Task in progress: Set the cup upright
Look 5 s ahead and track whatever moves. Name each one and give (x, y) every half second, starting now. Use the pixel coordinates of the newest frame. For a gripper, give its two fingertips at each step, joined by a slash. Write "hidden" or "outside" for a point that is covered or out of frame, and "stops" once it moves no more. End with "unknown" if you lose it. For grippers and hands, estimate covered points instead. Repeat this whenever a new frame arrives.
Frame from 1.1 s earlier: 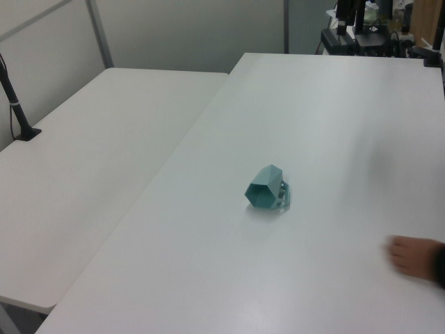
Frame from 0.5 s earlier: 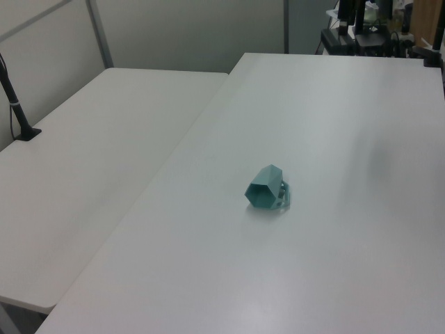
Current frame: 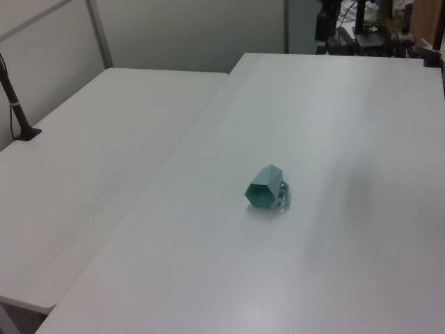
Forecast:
gripper: (330, 36)/(321, 53) (305, 59)/(296, 84) (286, 111)/(284, 143) (266, 122)/(265, 157) (260, 158)/(261, 194) (263, 161)/(259, 196) (266, 163)/(260, 197) (265, 163)/(259, 195) (264, 172)/(262, 183) (267, 171)/(266, 176) (270, 167)/(270, 171)

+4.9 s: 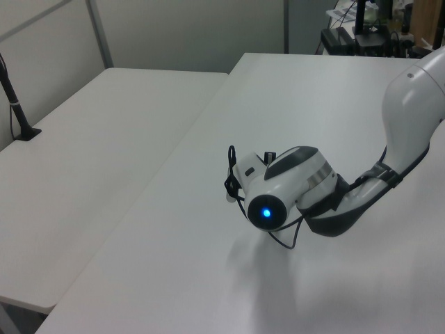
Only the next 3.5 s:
teal faceted cup: hidden (272, 173) (270, 157) (281, 129) (299, 129) (298, 134) (298, 142) (298, 145)
gripper: (269, 170)/(268, 175) (274, 161)/(273, 163) (275, 146)/(275, 147) (288, 108)/(287, 109) (310, 120)/(309, 121) (304, 128)/(304, 128) (306, 133)/(304, 134) (309, 120)/(294, 127)

